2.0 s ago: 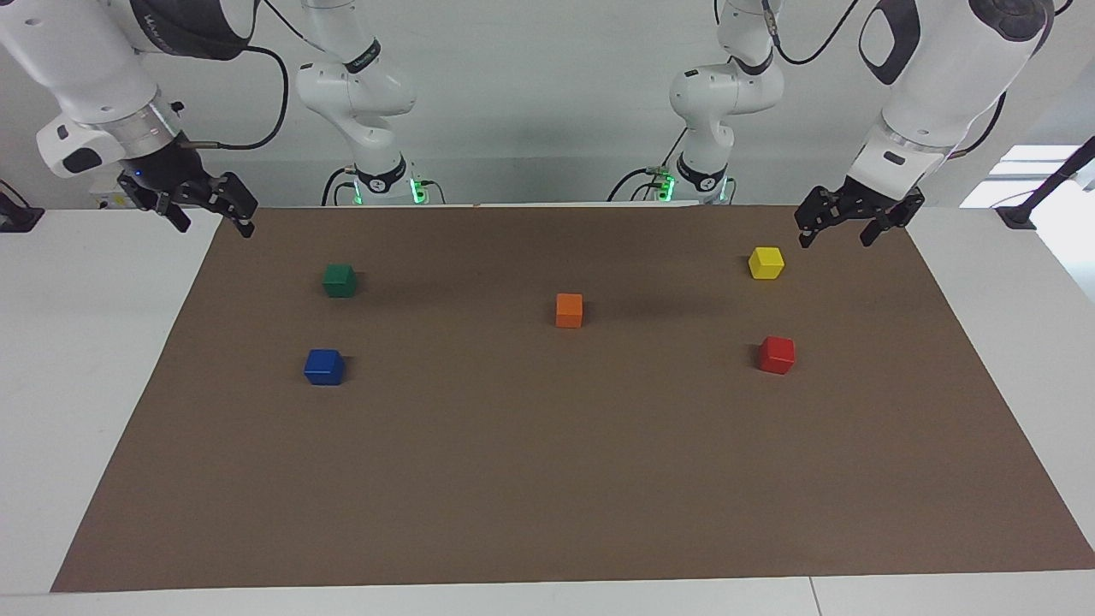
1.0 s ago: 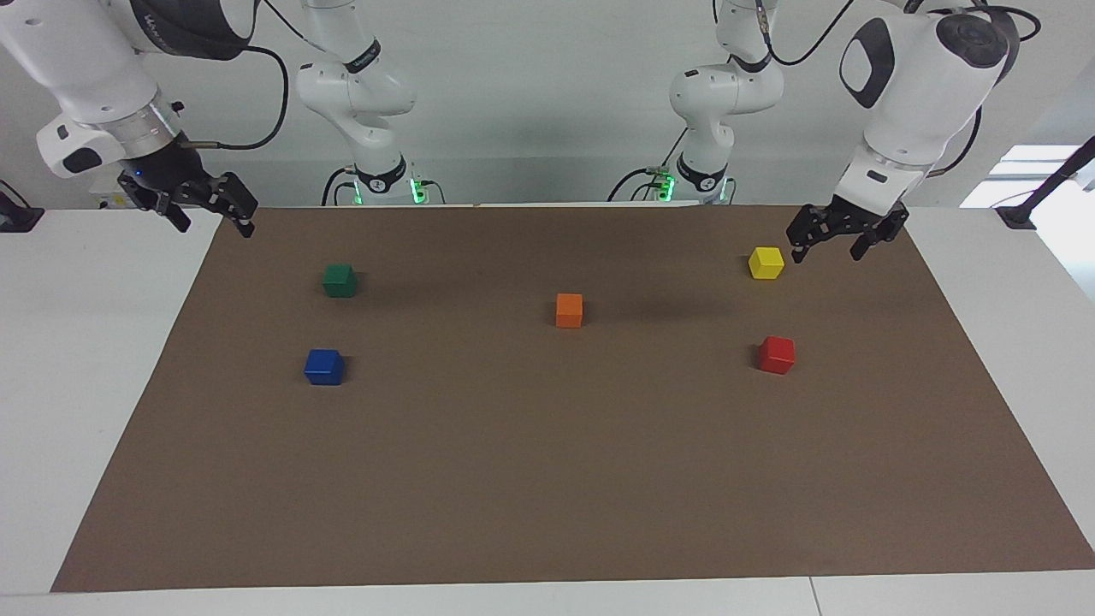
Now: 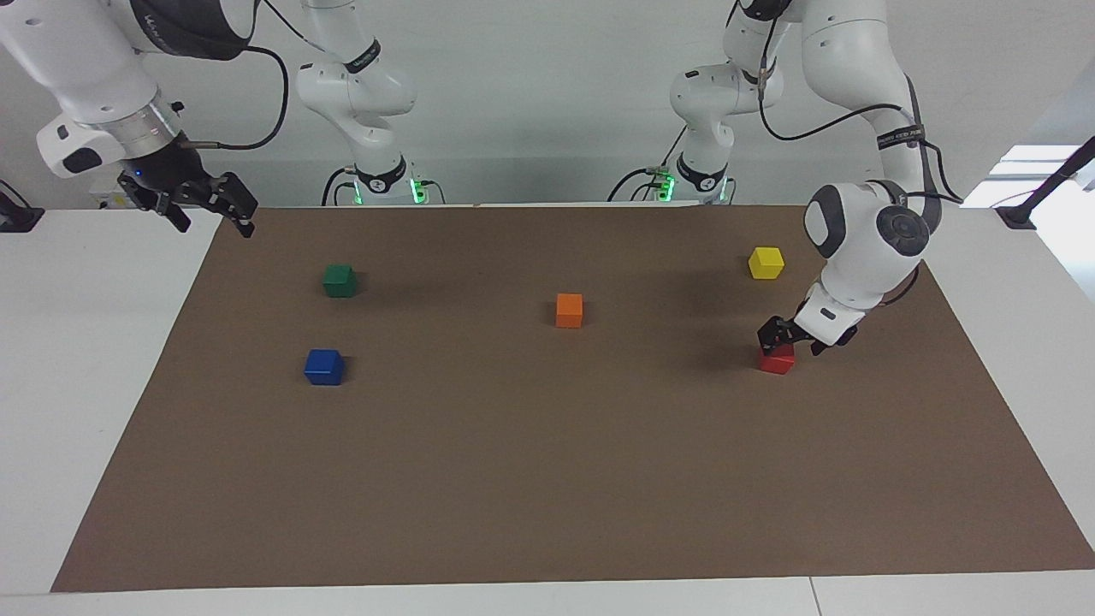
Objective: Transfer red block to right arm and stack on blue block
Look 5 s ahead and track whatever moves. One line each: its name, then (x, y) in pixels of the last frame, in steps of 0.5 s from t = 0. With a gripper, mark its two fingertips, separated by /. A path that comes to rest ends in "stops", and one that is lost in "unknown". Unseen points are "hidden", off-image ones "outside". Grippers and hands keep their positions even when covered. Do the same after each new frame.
red block: (777, 354) (777, 354) (777, 354) (753, 326) (690, 274) (640, 239) (592, 229) (543, 228) (521, 228) (517, 223) (506, 216)
robot's left gripper: (766, 352)/(811, 352) (756, 354)/(800, 354) (759, 355)/(784, 354) (750, 325)/(771, 317) (686, 271)/(701, 258) (622, 242)/(633, 224) (588, 241)/(594, 220) (531, 242)/(530, 218) (514, 240)/(508, 216) (513, 237)/(506, 212) (509, 235)/(501, 210)
robot's right gripper: (187, 226)/(246, 232) (187, 226)/(246, 232) (187, 226)/(246, 232) (187, 226)/(246, 232) (187, 226)/(246, 232) (187, 226)/(246, 232) (187, 226)/(246, 232) (198, 229)/(258, 228) (262, 251)/(297, 225) (329, 285)/(332, 243) (381, 274)/(355, 231)

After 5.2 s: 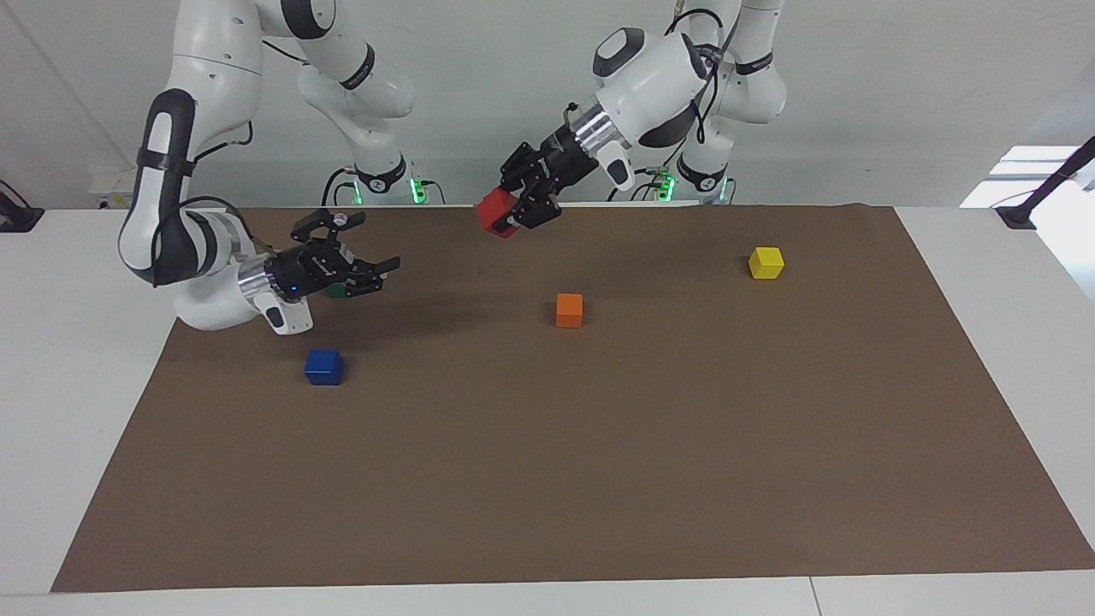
red block: (498, 212) (462, 191) (448, 228) (437, 228) (430, 230) (427, 230) (436, 230) (440, 231) (439, 232) (438, 233) (438, 243)
robot's left gripper: (496, 228)/(488, 204) (455, 204)/(447, 182) (440, 240)/(437, 219) (426, 239)/(426, 217) (418, 233)/(419, 212) (417, 238)/(418, 217) (428, 243)/(429, 221) (429, 243)/(430, 220) (430, 242)/(431, 220) (431, 242)/(431, 220) (441, 241)/(440, 204)
robot's right gripper: (398, 261)/(366, 220) (435, 256)/(401, 218) (455, 245)/(419, 208) (456, 245)/(420, 208) (462, 247)/(428, 211) (464, 246)/(433, 212) (465, 246)/(434, 212) (465, 246)/(434, 212) (465, 244)/(441, 218) (464, 242)/(443, 219) (464, 254)/(445, 232)

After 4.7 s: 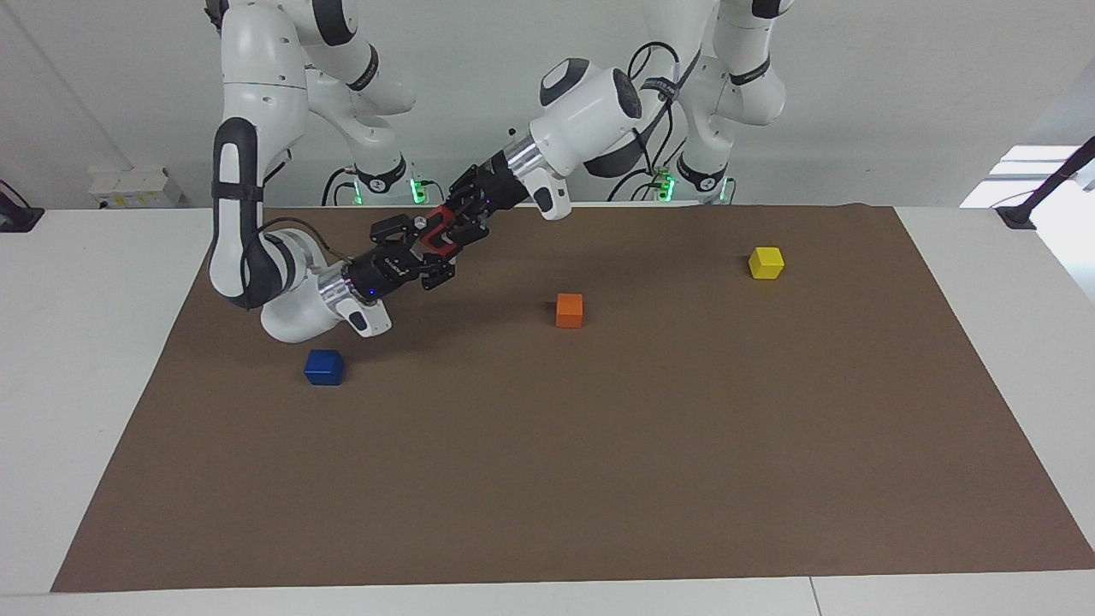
red block: (438, 233) (437, 252) (379, 278) (335, 305) (317, 331) (311, 346) (308, 354) (310, 355) stops
robot's left gripper: (431, 243)/(432, 219) (470, 233)/(466, 194) (613, 291)/(588, 248) (736, 333)/(707, 297) (787, 322)/(805, 295) (782, 273)/(826, 257) (781, 231)/(832, 225) (786, 232)/(840, 230) (784, 228)/(837, 226) (787, 229)/(840, 226) (799, 238)/(852, 234)
robot's right gripper: (464, 243)/(444, 220) (461, 266)/(444, 244) (397, 296)/(397, 278) (320, 319)/(341, 315) (295, 340)/(328, 342) (295, 360)/(327, 362) (293, 365)/(323, 369) (298, 367)/(327, 371) stops

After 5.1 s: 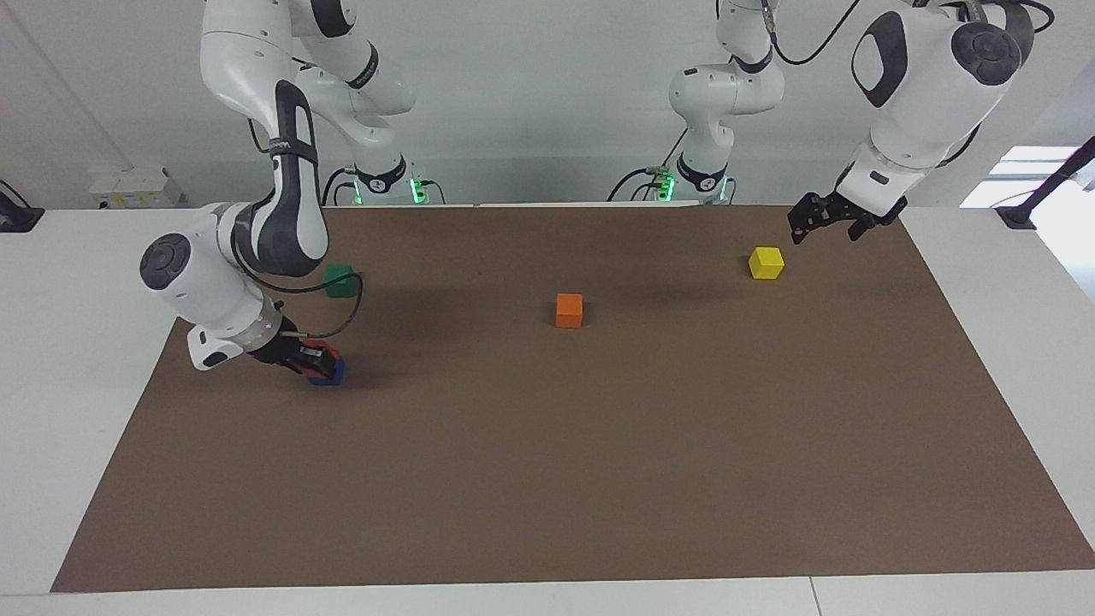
robot's right gripper: (303, 369)/(329, 374) (301, 369)/(327, 374) (298, 369)/(324, 375) (300, 369)/(327, 374) (301, 369)/(327, 374) (301, 369)/(327, 374) (301, 369)/(327, 374) (303, 366)/(333, 372) (304, 365)/(338, 372) (313, 362)/(356, 368) (311, 356)/(355, 359)

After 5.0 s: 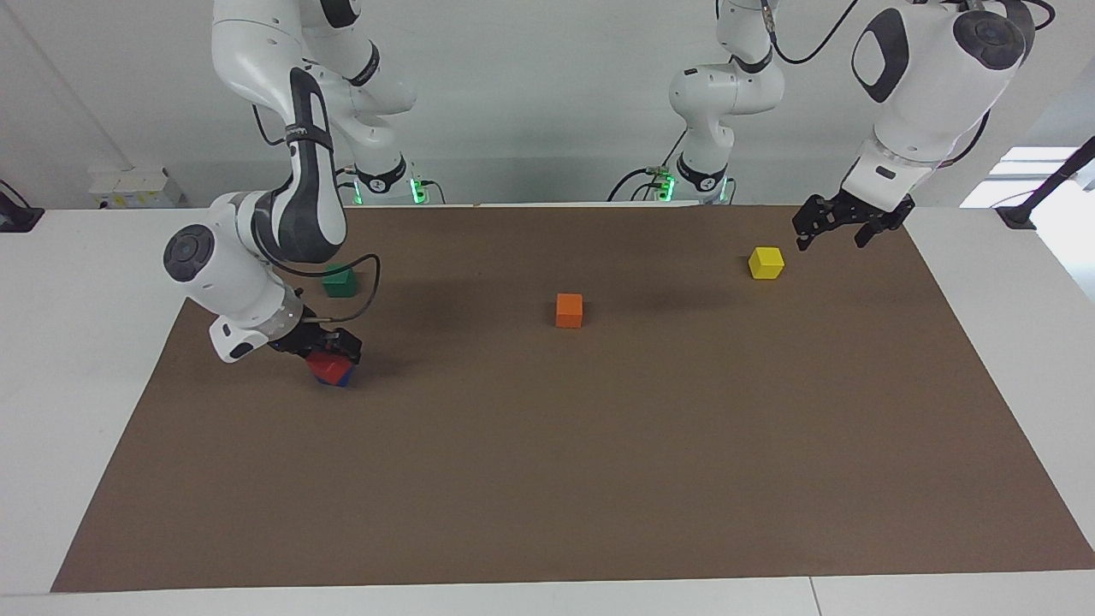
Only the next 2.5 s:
robot's right gripper: (311, 355)/(354, 359) (297, 342)/(343, 345) (247, 310)/(300, 310) (205, 228)/(266, 229) (191, 226)/(253, 228) (186, 226)/(248, 229)

